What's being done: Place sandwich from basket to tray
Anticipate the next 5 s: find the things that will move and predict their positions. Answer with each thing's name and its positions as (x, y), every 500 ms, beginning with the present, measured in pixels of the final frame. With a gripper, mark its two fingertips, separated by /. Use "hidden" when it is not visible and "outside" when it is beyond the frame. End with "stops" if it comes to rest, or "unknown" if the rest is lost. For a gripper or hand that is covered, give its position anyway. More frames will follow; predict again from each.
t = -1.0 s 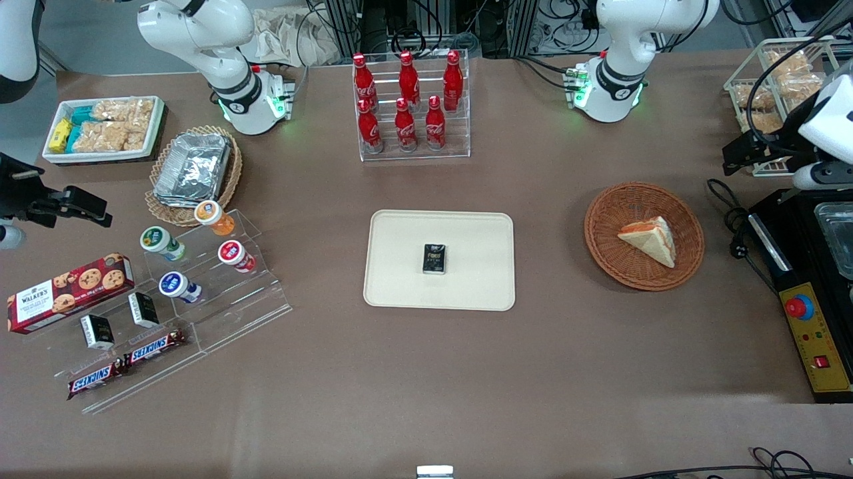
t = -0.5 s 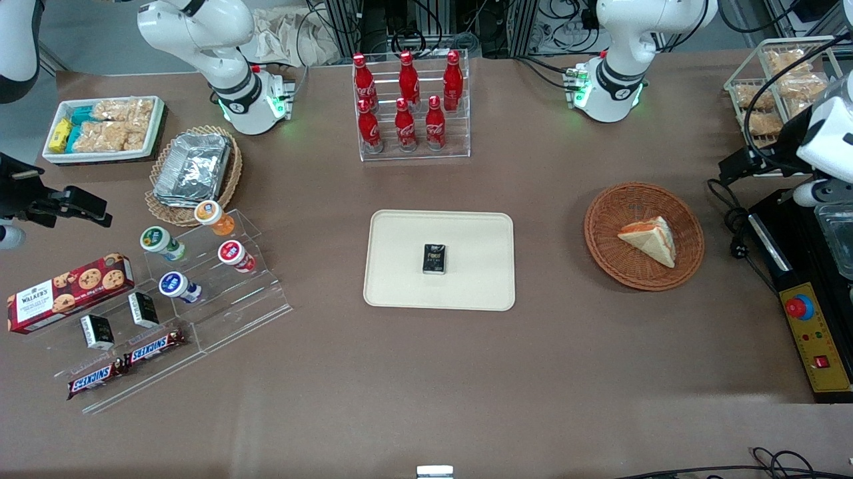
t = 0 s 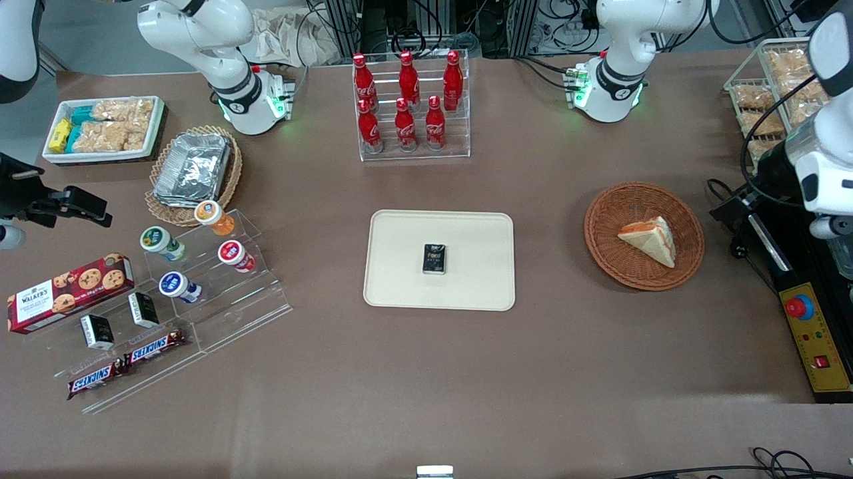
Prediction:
triangular sandwich: (649, 241) (649, 241) (649, 241) (649, 241) (649, 241) (648, 241) (651, 244) (678, 233) (667, 223) (606, 222) (538, 252)
gripper: (716, 217)/(752, 187) (696, 235)/(716, 200) (682, 238)/(695, 204) (667, 244)/(677, 212) (654, 246)/(663, 216) (649, 241)/(654, 227) (646, 243)/(649, 236) (678, 227)/(683, 220) (681, 201)/(690, 196) (600, 196)/(611, 193) (527, 240)/(537, 239)

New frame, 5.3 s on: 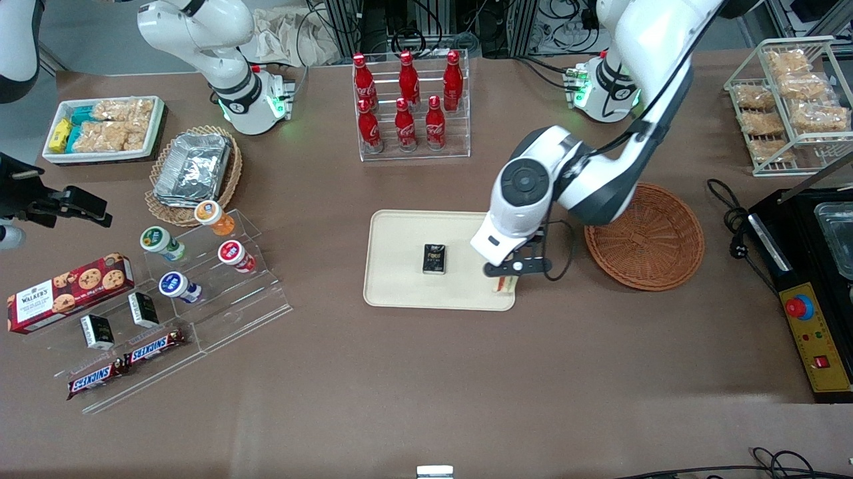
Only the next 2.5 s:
gripper: (503, 249)/(511, 249) (489, 259)/(497, 258) (482, 261)/(505, 259) (474, 265)/(510, 262) (512, 269)/(552, 257) (587, 261)/(625, 237)

